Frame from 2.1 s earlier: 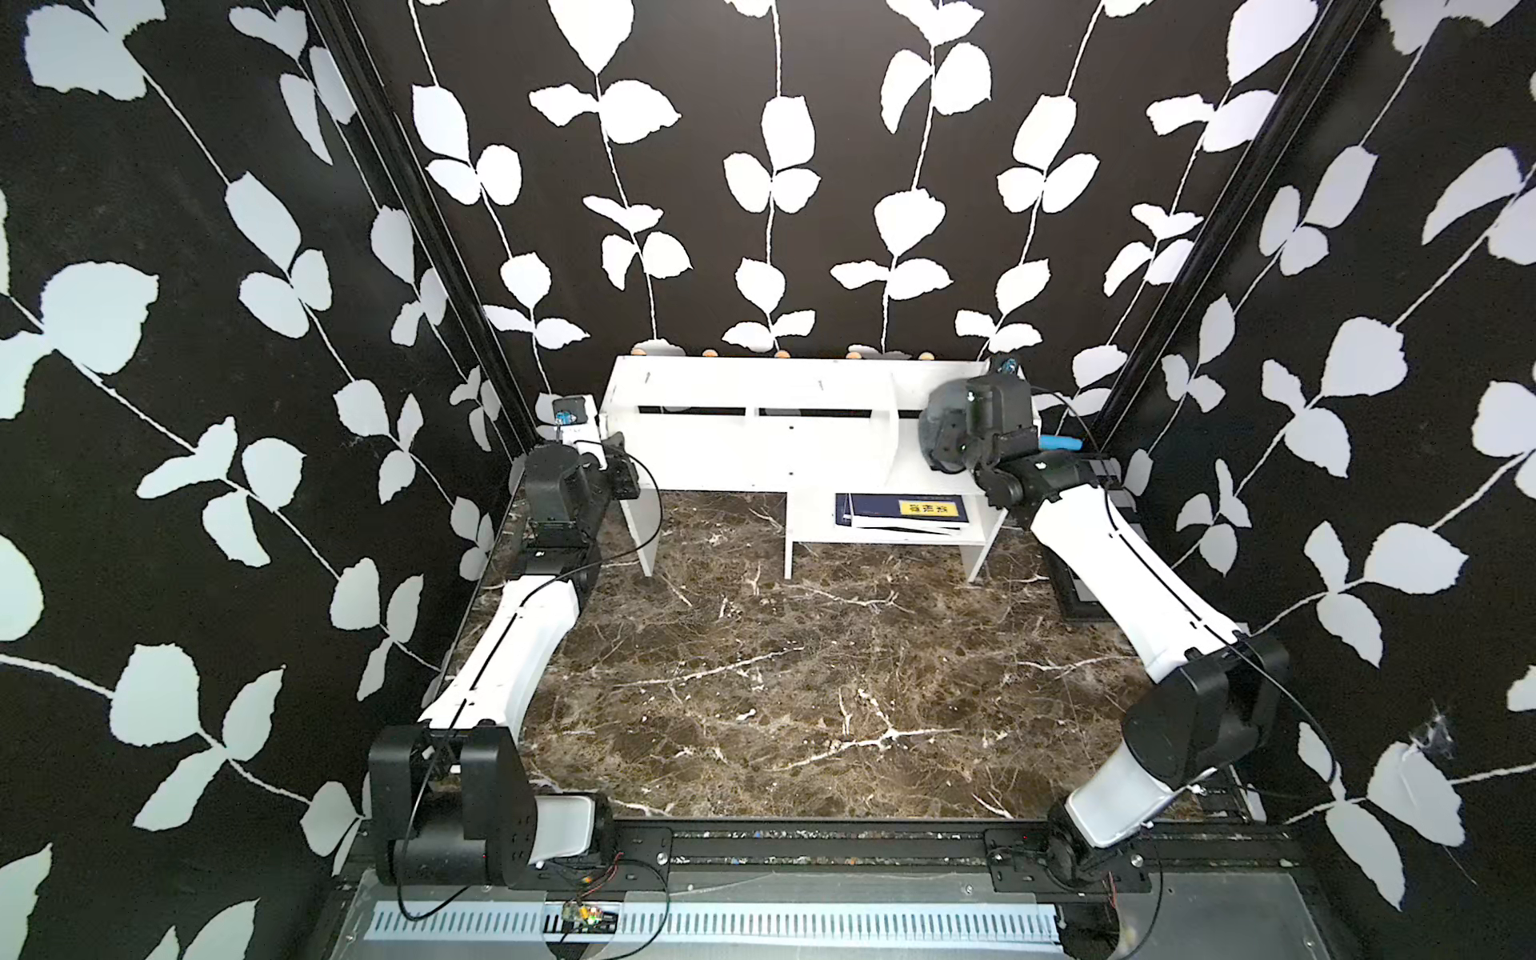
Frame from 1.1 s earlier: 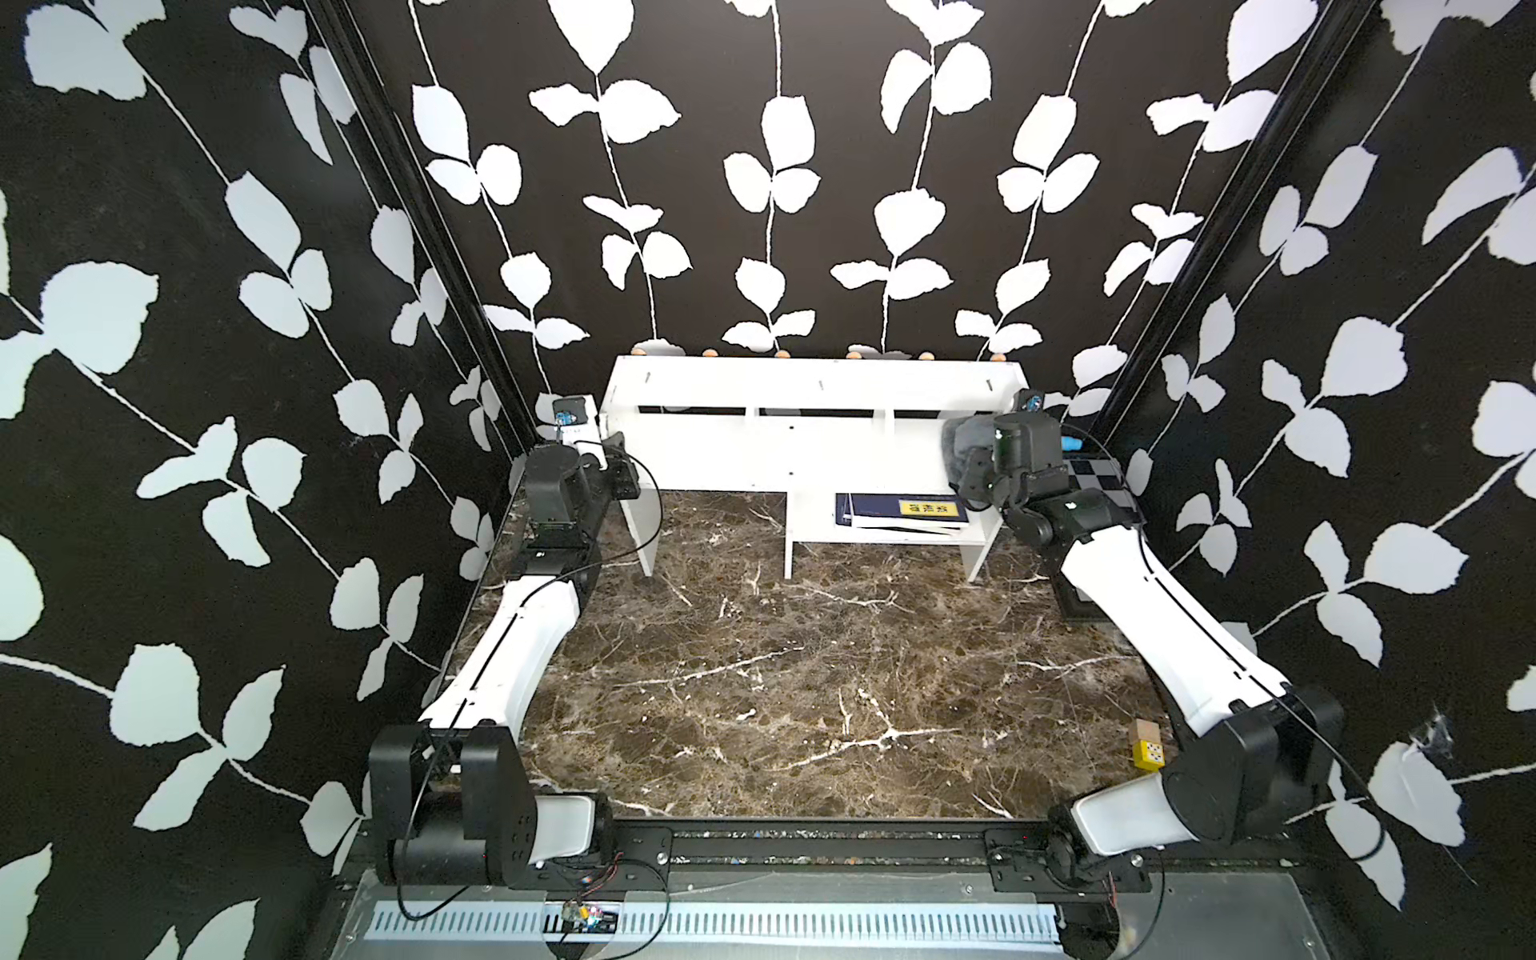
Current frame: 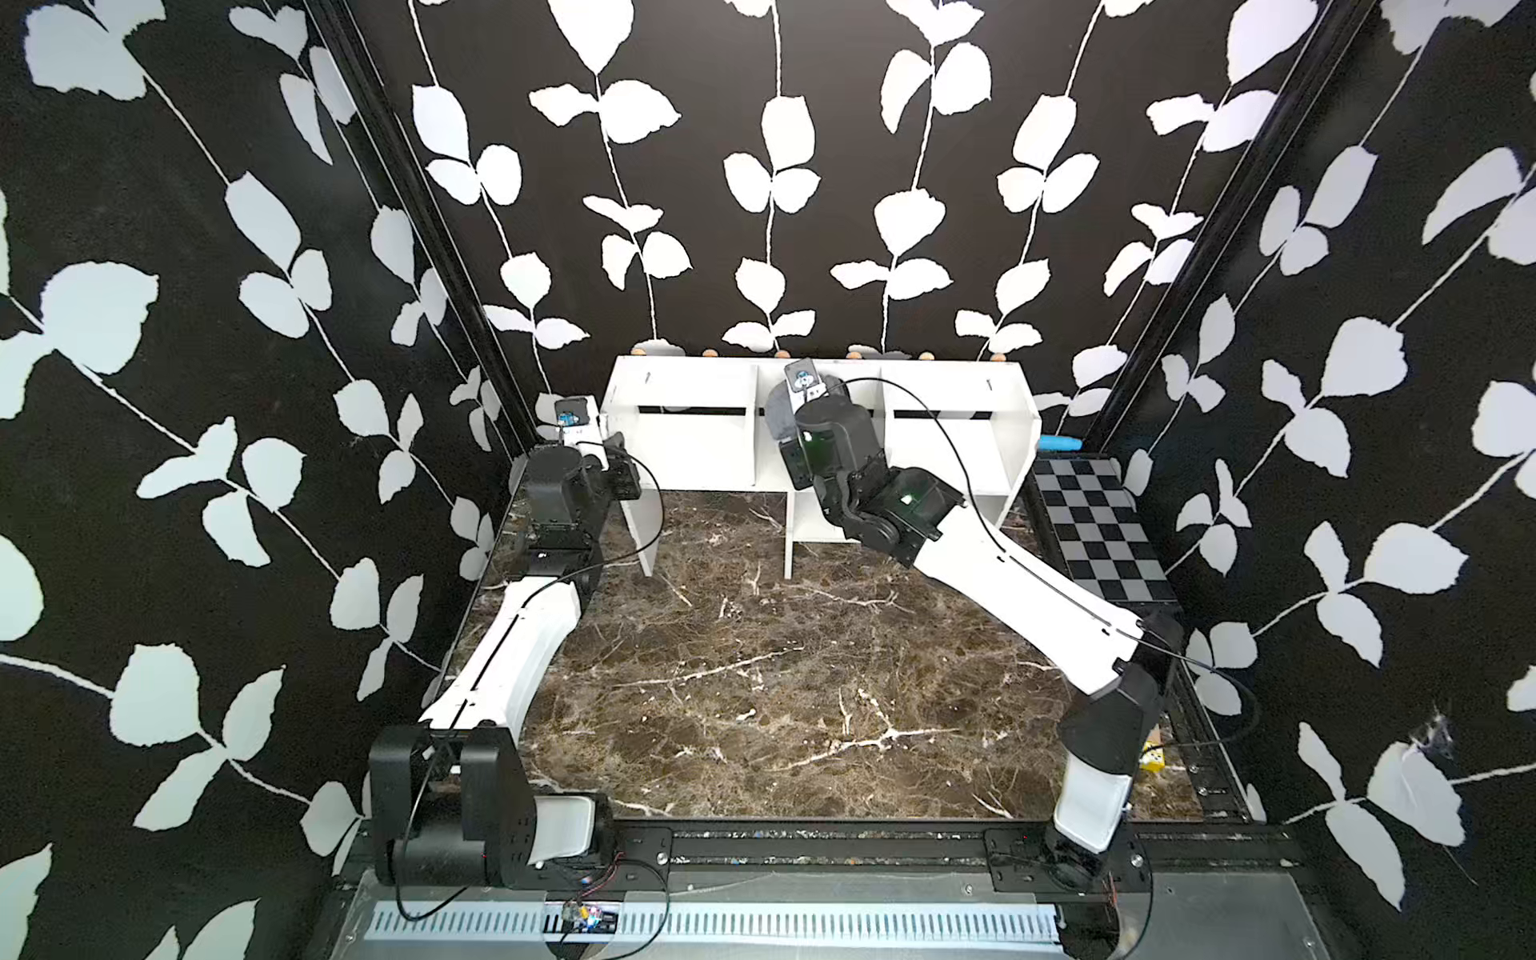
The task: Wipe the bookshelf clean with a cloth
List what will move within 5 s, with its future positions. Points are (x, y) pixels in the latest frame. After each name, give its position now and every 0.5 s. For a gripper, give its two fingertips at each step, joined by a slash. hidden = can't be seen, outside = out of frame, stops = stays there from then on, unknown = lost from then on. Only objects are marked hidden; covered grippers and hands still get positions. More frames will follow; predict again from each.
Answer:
blue and grey cloth: (797, 422) (835, 451) (790, 449) (824, 441) (811, 449) (789, 449) (792, 440) (824, 442) (817, 442) (817, 444) (799, 442)
robot's right gripper: (810, 419)/(815, 418) (840, 464)/(844, 463) (796, 457)/(799, 456) (845, 459)/(849, 458) (807, 455)/(811, 454) (797, 474)/(801, 474) (780, 451)/(784, 451) (837, 451)/(841, 451) (808, 446)/(858, 441) (827, 450)/(828, 450) (802, 453)/(803, 453)

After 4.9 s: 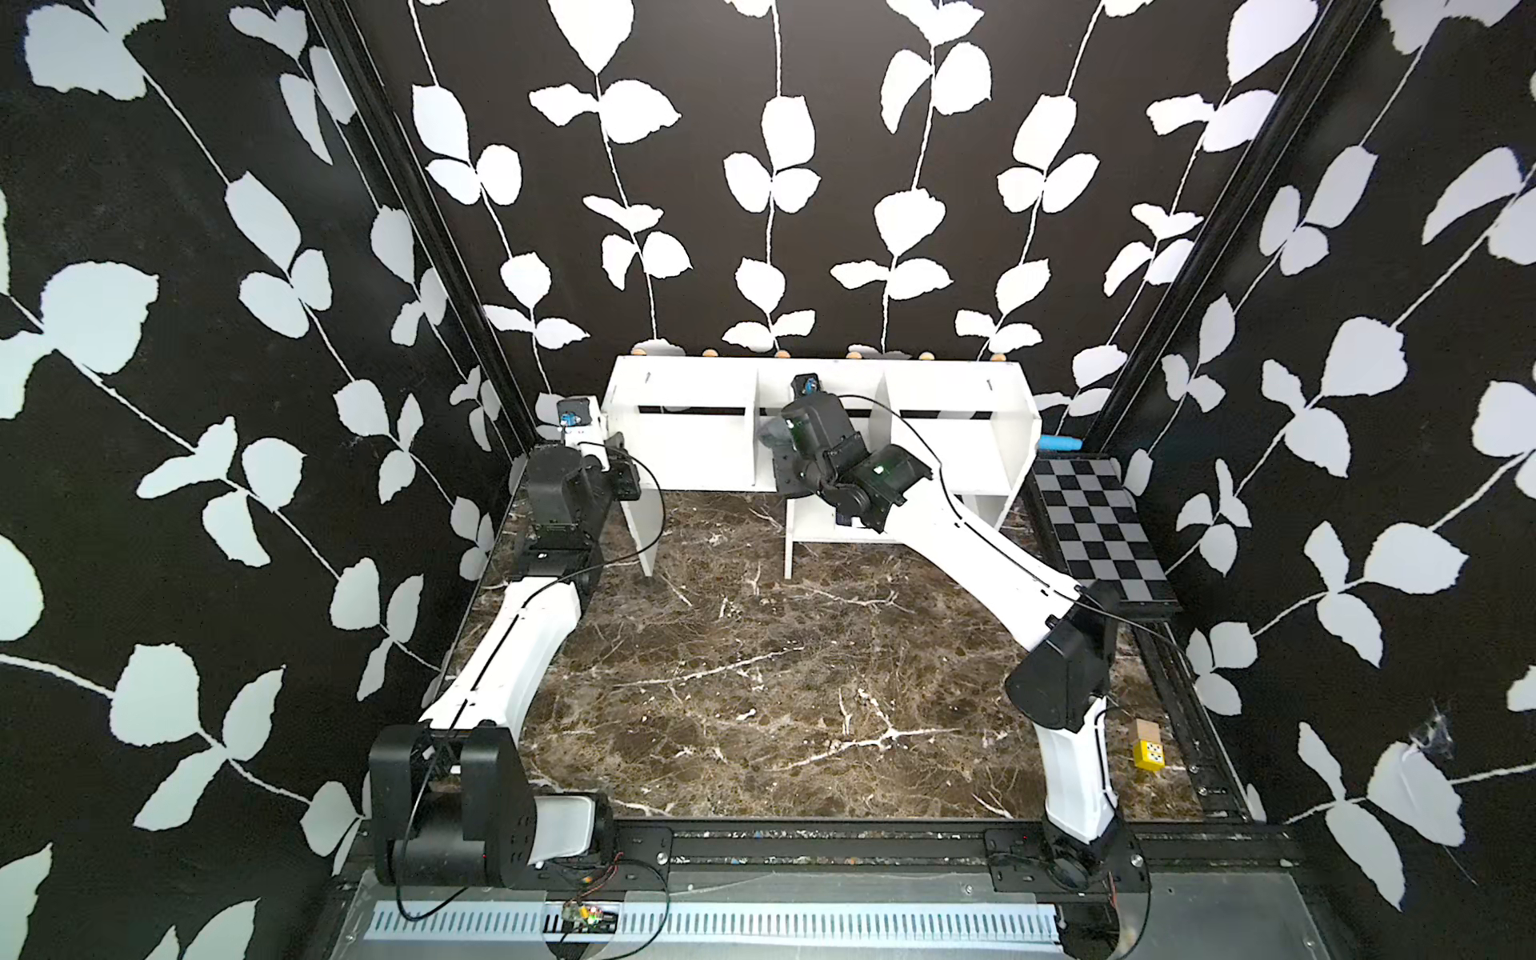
blue and grey cloth: (794, 442) (826, 446) (765, 437) (682, 410) (696, 439) (703, 449) (708, 455) (710, 458) (710, 458) (708, 455) (705, 441)
robot's left gripper: (616, 437)/(623, 437) (616, 437)/(623, 437) (616, 437)/(623, 437) (616, 437)/(623, 437) (610, 458)/(617, 457) (609, 459)/(617, 458) (602, 463)/(625, 458) (548, 465)/(591, 446) (611, 472)/(648, 464) (642, 488)/(676, 481) (658, 480)/(690, 473)
robot's right gripper: (792, 454)/(793, 453) (826, 467)/(827, 467) (768, 441)/(769, 440) (690, 417)/(691, 417) (682, 454)/(683, 453) (663, 491)/(694, 474) (665, 459)/(727, 420) (946, 390)/(1026, 389) (1001, 416)/(1048, 429) (1019, 427)/(1022, 427) (1018, 439)/(1024, 439)

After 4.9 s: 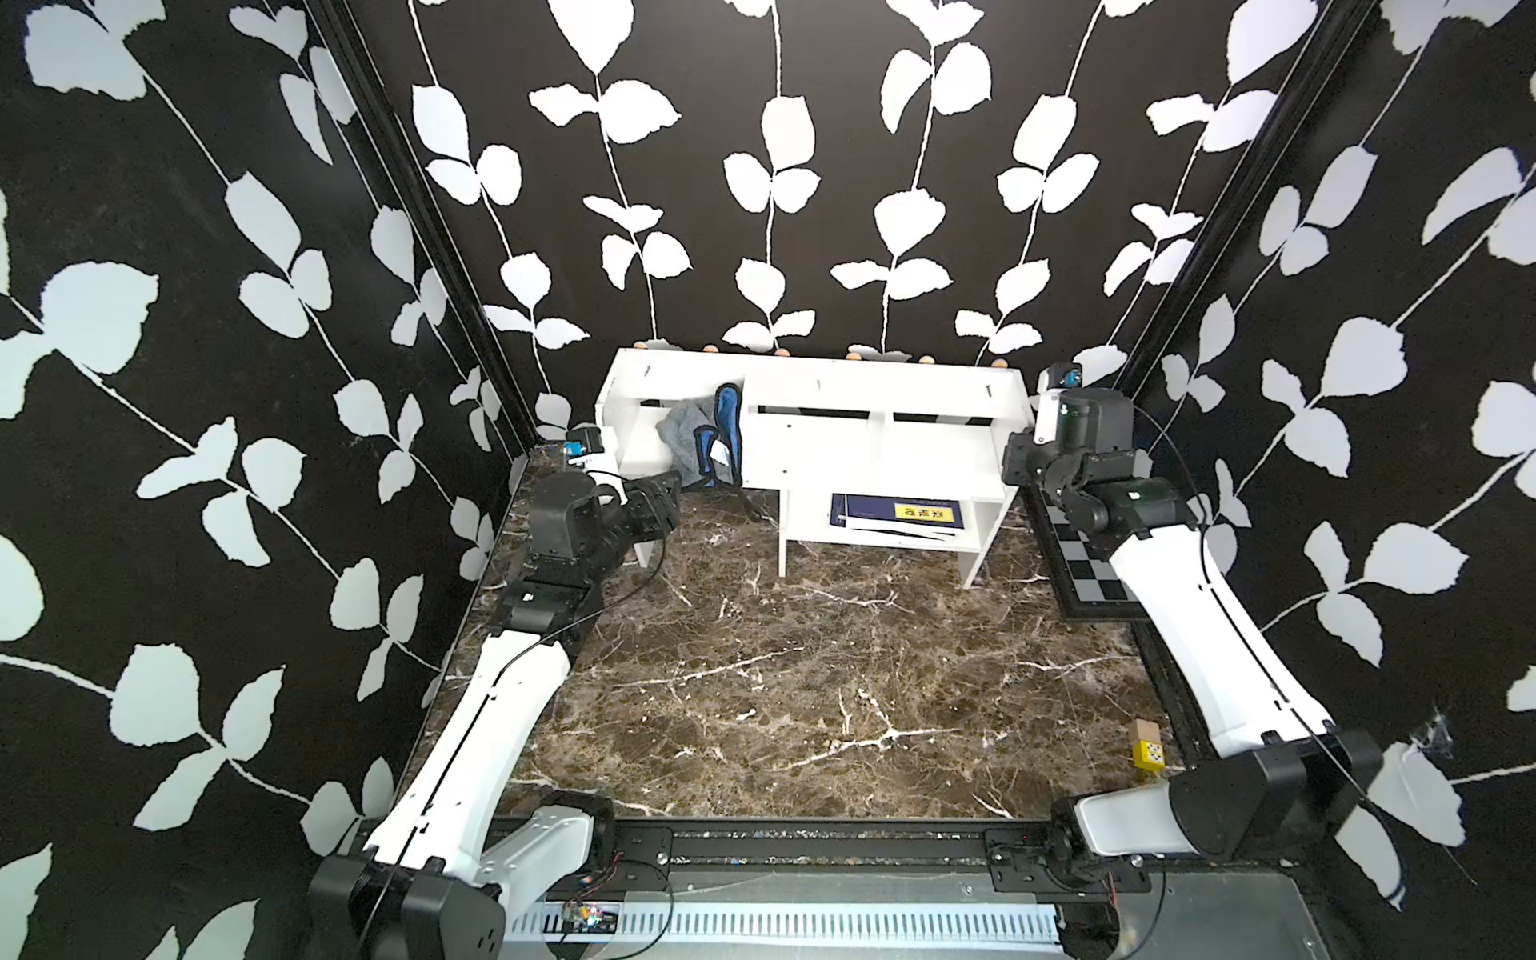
blue and grey cloth: (701, 439) (724, 448) (729, 451) (727, 450) (729, 449) (731, 449) (731, 450) (718, 465) (732, 458) (728, 452) (706, 453)
white bookshelf: (814, 449) (837, 454) stops
robot's left gripper: (646, 481)/(678, 474) (673, 467)/(706, 462) (720, 456)/(756, 454) (728, 444)/(728, 444) (663, 447)/(664, 447) (697, 450)/(698, 450) (743, 448)/(744, 448) (676, 452)/(677, 451) (730, 455)/(751, 455) (730, 435)/(730, 435) (674, 394)/(674, 394)
robot's right gripper: (1018, 439)/(1024, 440) (1043, 438)/(1049, 439) (1025, 440)/(1051, 446) (1033, 451)/(1048, 456) (1032, 454)/(1047, 458) (1016, 476)/(1069, 492) (1001, 547)/(1059, 556) (978, 553)/(1034, 558) (982, 554)/(1040, 559) stops

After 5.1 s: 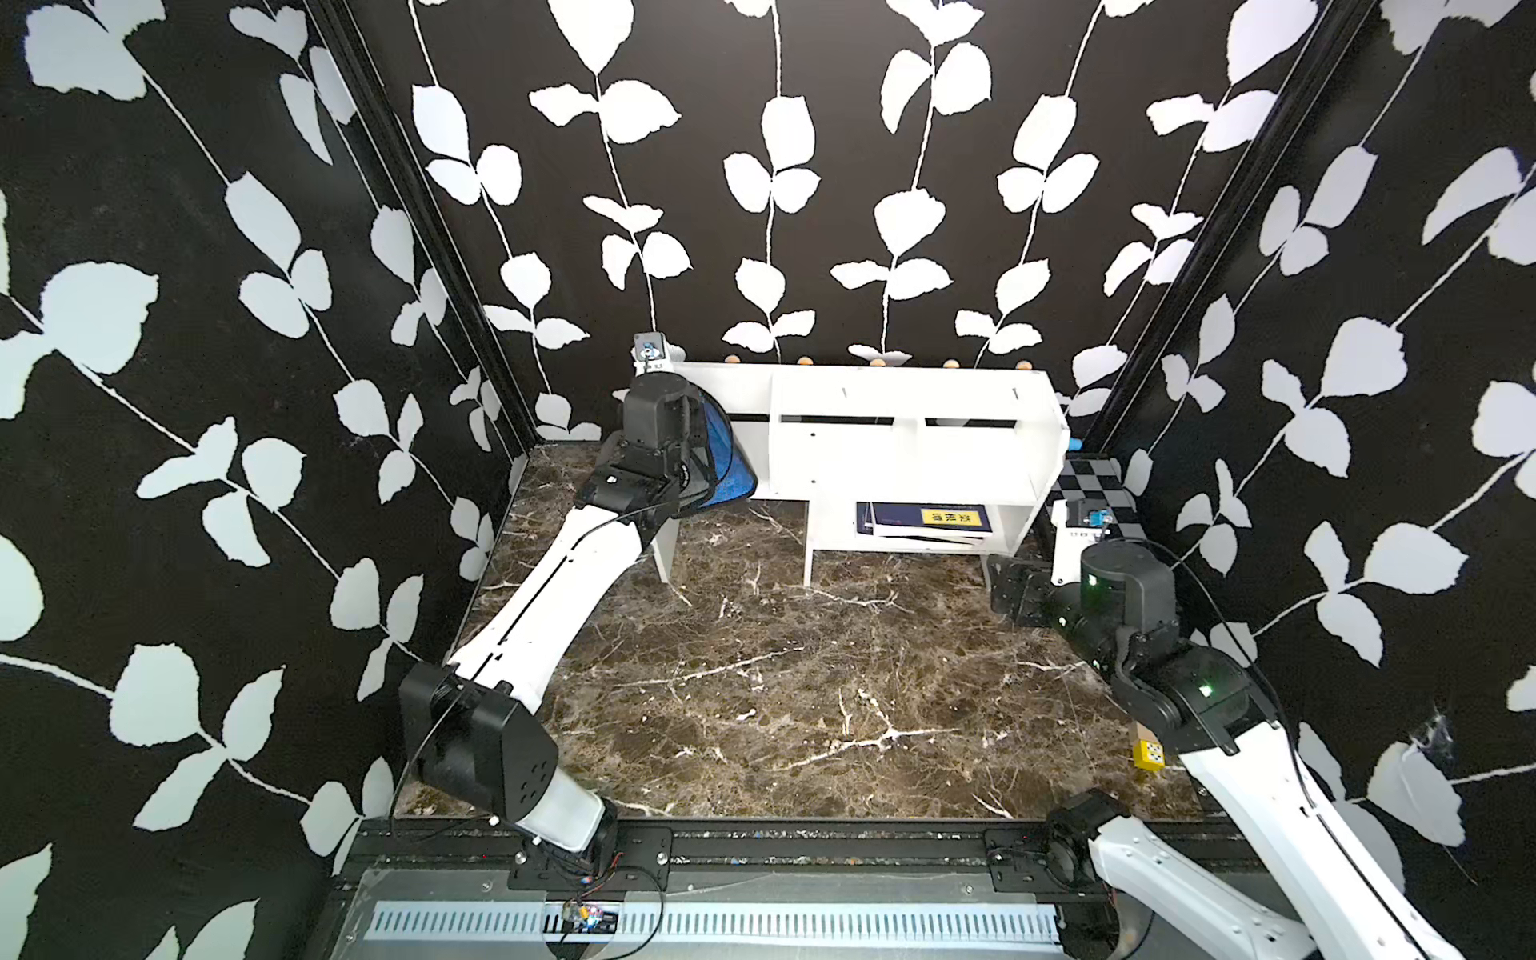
blue and grey cloth: (703, 454) (713, 456) (719, 460) (722, 461) (725, 456) (727, 456) (731, 454) (731, 446) (724, 432) (708, 422) (688, 423)
robot's left gripper: (663, 390)/(664, 390) (702, 409)/(703, 409) (680, 441)/(718, 441) (697, 458)/(740, 461) (715, 457)/(723, 458) (712, 456)/(734, 458) (706, 463)/(757, 471) (710, 465)/(727, 468) (700, 443)/(702, 444) (698, 431)/(699, 431) (655, 394)/(657, 394)

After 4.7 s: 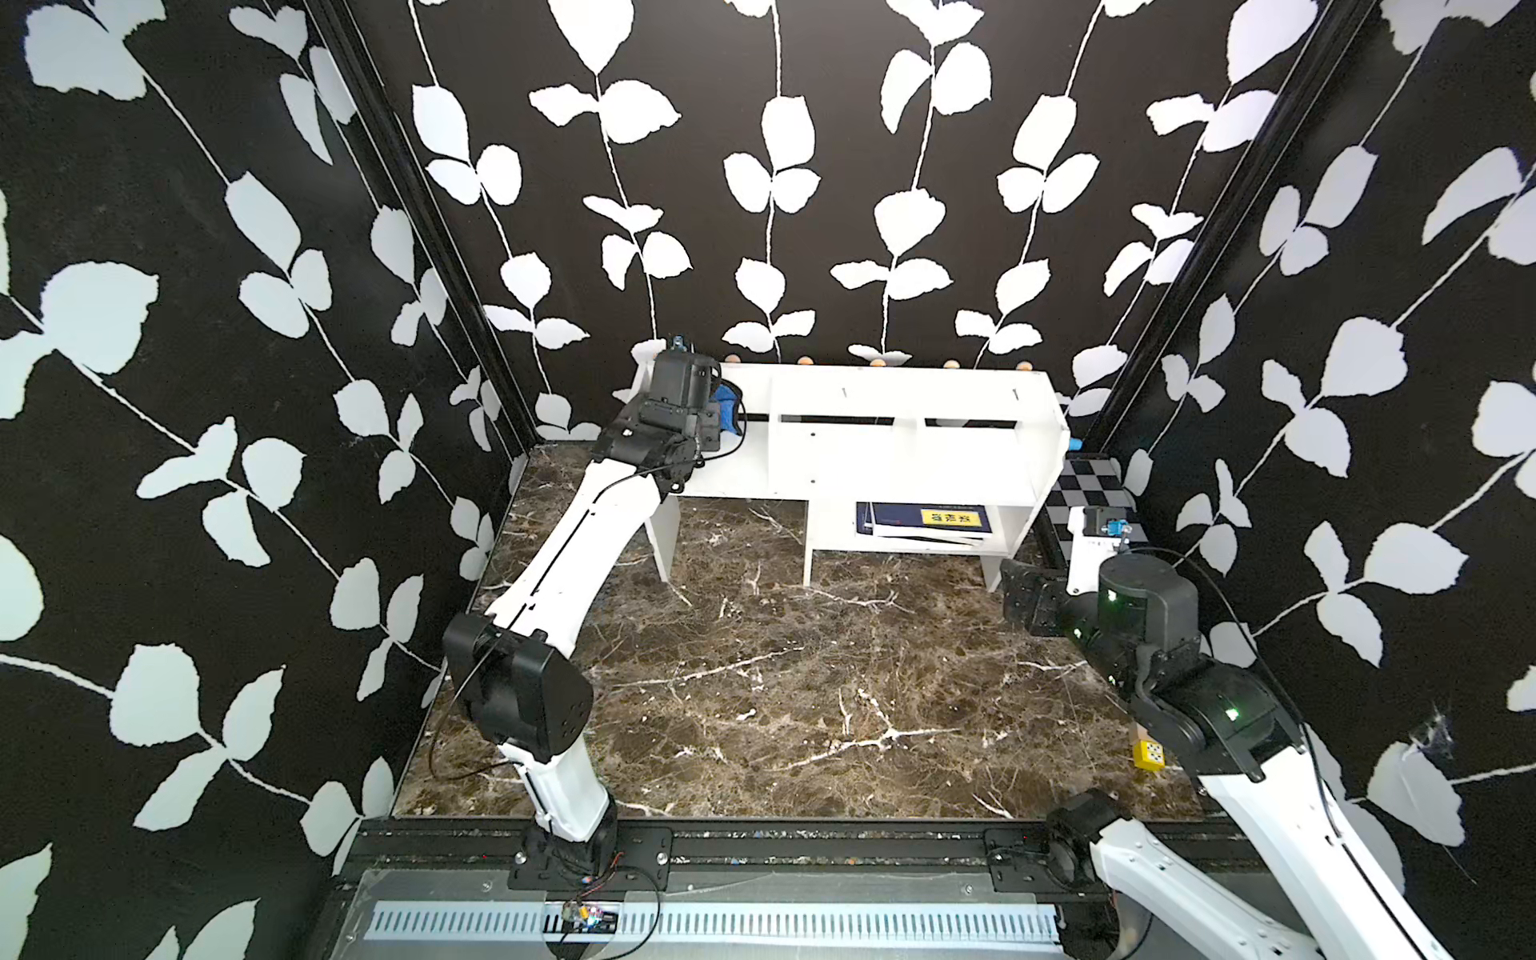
blue and grey cloth: (701, 418) (678, 428) (702, 435) (731, 440) (700, 412) (670, 419) (719, 447) (710, 449) (687, 448) (694, 441) (702, 427)
robot's left gripper: (680, 410)/(682, 410) (658, 425)/(659, 425) (678, 449)/(680, 449) (740, 450)/(742, 450) (694, 403)/(696, 403) (647, 431)/(649, 430) (719, 464)/(720, 464) (726, 464)/(727, 464) (661, 470)/(663, 470) (699, 466)/(701, 466) (715, 437)/(717, 437)

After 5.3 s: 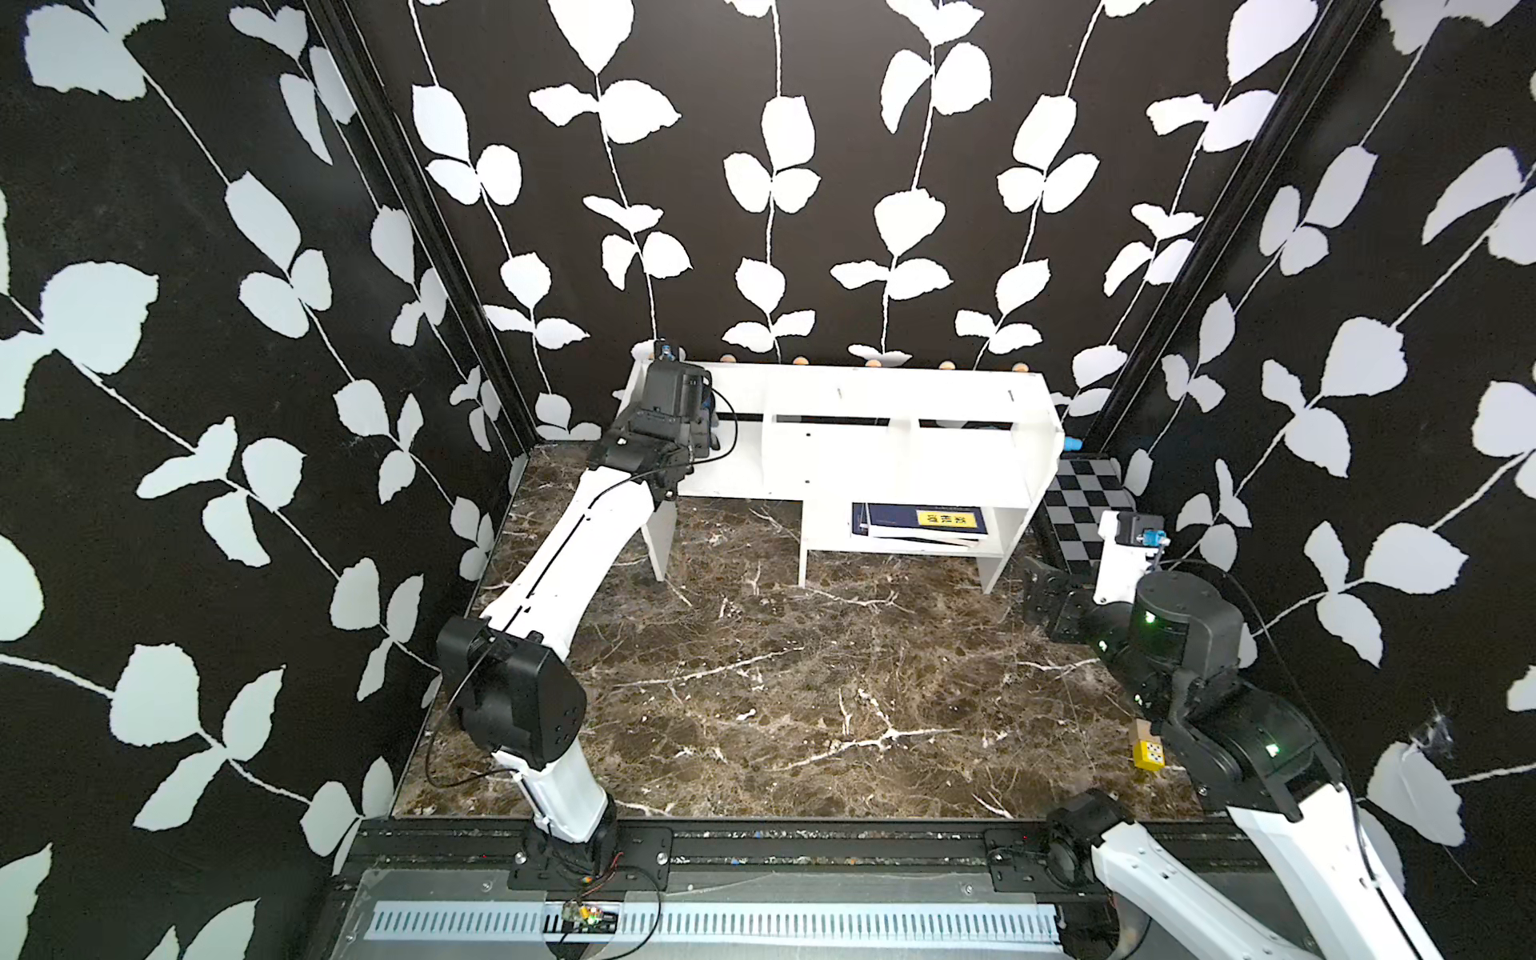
blue and grey cloth: (679, 418) (672, 430) (730, 434) (686, 420) (670, 415) (705, 420) (739, 448) (756, 458) (757, 524) (747, 611) (758, 660)
robot's left gripper: (671, 418)/(672, 418) (659, 445)/(661, 445) (722, 452)/(723, 452) (679, 423)/(681, 423) (658, 408)/(659, 408) (715, 420)/(717, 420) (729, 448)/(731, 448) (726, 456)/(728, 456) (729, 541)/(731, 542) (737, 629)/(738, 629) (725, 646)/(754, 647)
robot's right gripper: (1019, 560)/(1082, 566) (1016, 560)/(1079, 566) (1010, 557)/(1072, 563) (1006, 560)/(1067, 565) (1004, 562)/(1065, 567) (1010, 563)/(1071, 568) (1008, 562)/(1068, 568) (983, 559)/(1039, 563) (1013, 553)/(1075, 560) (995, 573)/(1055, 584) (1005, 597)/(1068, 621)

